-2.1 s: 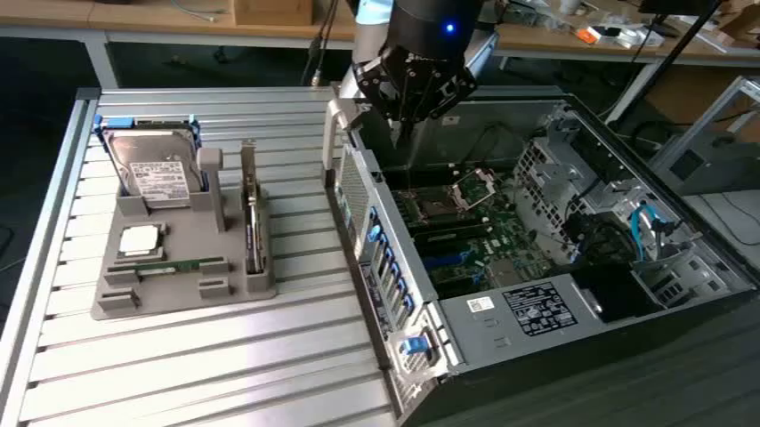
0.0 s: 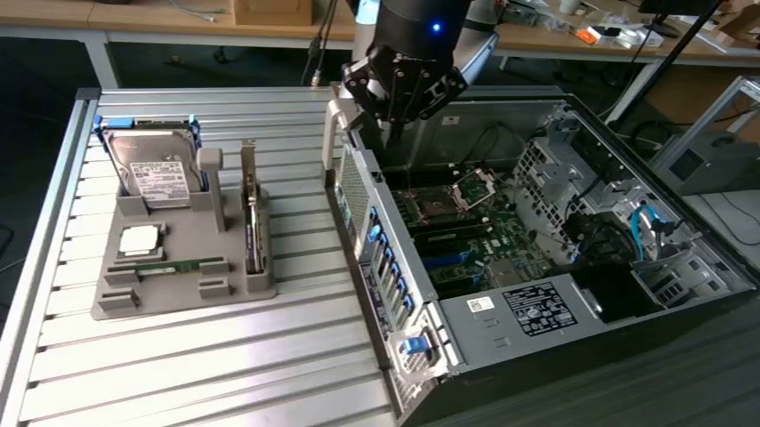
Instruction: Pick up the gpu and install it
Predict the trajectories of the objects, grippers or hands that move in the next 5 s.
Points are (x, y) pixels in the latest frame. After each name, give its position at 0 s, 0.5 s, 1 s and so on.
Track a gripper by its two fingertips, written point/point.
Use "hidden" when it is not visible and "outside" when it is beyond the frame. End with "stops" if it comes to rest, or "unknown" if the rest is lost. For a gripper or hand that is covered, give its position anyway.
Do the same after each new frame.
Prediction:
gripper: (390, 142)/(389, 142) (388, 142)/(388, 142) (386, 142)/(386, 142) (385, 143)/(384, 143) (383, 143)/(383, 143) (382, 143)/(381, 143) (380, 143)/(379, 143) (378, 143)/(378, 143) (376, 144)/(375, 144) (373, 144)/(373, 144) (370, 145)/(369, 145)

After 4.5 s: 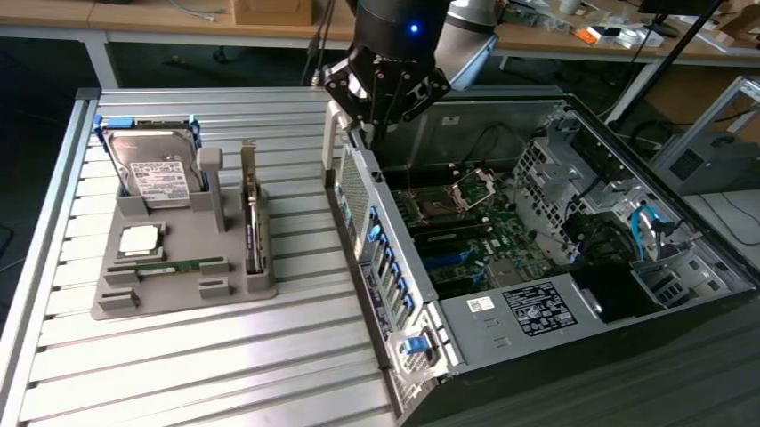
gripper: (373, 144)/(373, 144) (370, 145)/(369, 145) (367, 145)/(366, 145) (364, 145)/(363, 145) (361, 145)/(361, 145) (359, 145)/(358, 145) (356, 146)/(356, 146) (351, 146)/(350, 146) (337, 147)/(337, 147) (334, 147)/(334, 148) (330, 148)/(330, 148)

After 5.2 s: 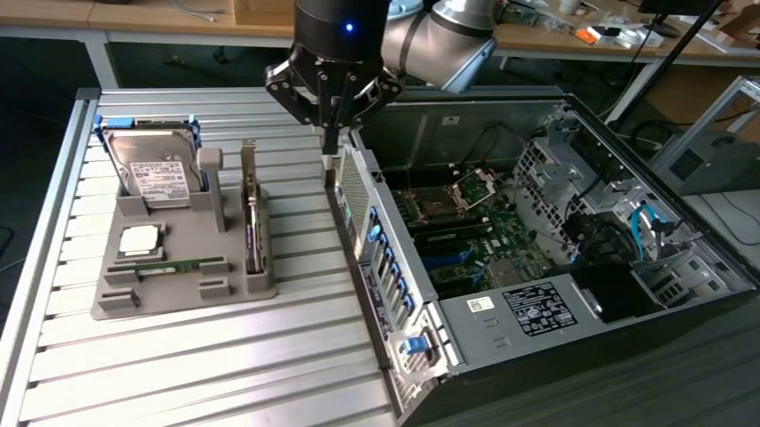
gripper: (328, 148)/(328, 148) (323, 148)/(323, 148) (320, 149)/(319, 149) (316, 149)/(315, 149) (312, 149)/(311, 149) (307, 150)/(306, 150) (303, 150)/(302, 150) (299, 150)/(298, 150) (293, 151)/(292, 151) (288, 151)/(288, 151) (282, 152)/(281, 152)

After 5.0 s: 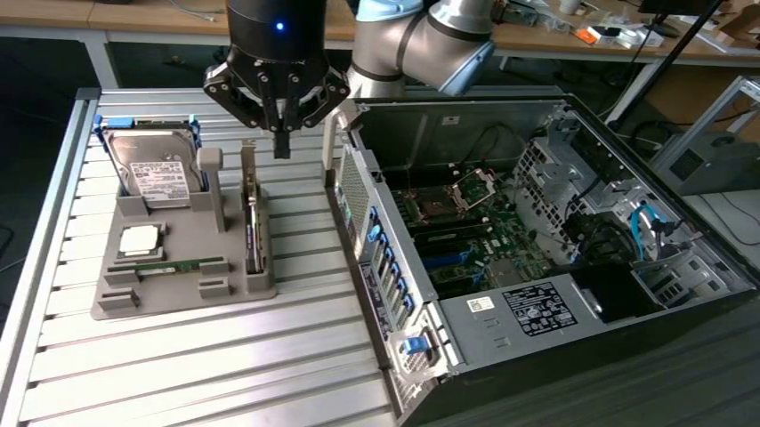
gripper: (282, 152)/(281, 152) (277, 152)/(277, 152) (273, 152)/(273, 152) (269, 153)/(268, 153) (265, 153)/(264, 153) (260, 153)/(259, 154) (256, 154)/(255, 154) (252, 154)/(251, 154) (247, 155)/(247, 155) (242, 155)/(241, 155) (236, 155)/(236, 155)

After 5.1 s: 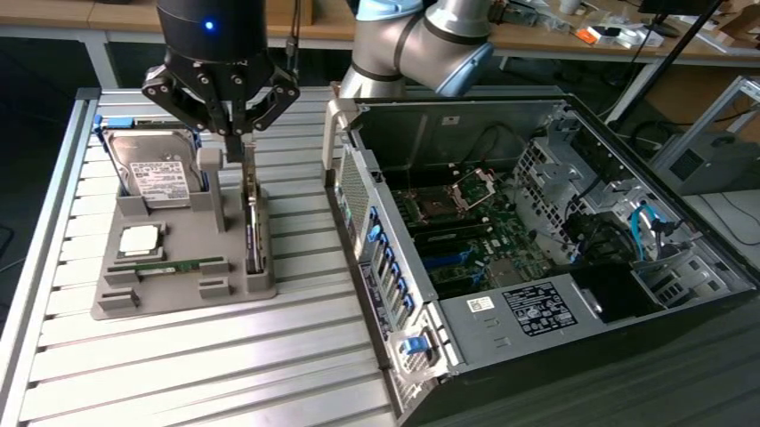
gripper: (235, 156)/(234, 156) (229, 156)/(229, 156) (225, 156)/(224, 156) (220, 157)/(219, 157) (216, 157)/(216, 157) (211, 158)/(210, 158) (206, 158)/(205, 158) (200, 159)/(200, 159) (195, 159)/(195, 159) (191, 159)/(191, 159) (185, 160)/(185, 160)

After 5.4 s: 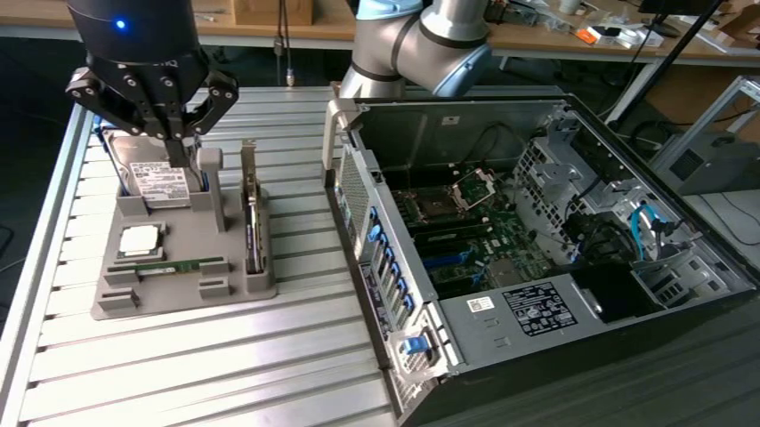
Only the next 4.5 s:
gripper: (181, 160)/(180, 160) (175, 161)/(174, 161) (167, 161)/(166, 161) (160, 162)/(159, 162) (153, 162)/(152, 162) (147, 163)/(146, 163) (141, 163)/(140, 163) (136, 164)/(135, 164) (131, 164)/(130, 164) (124, 164)/(123, 164)

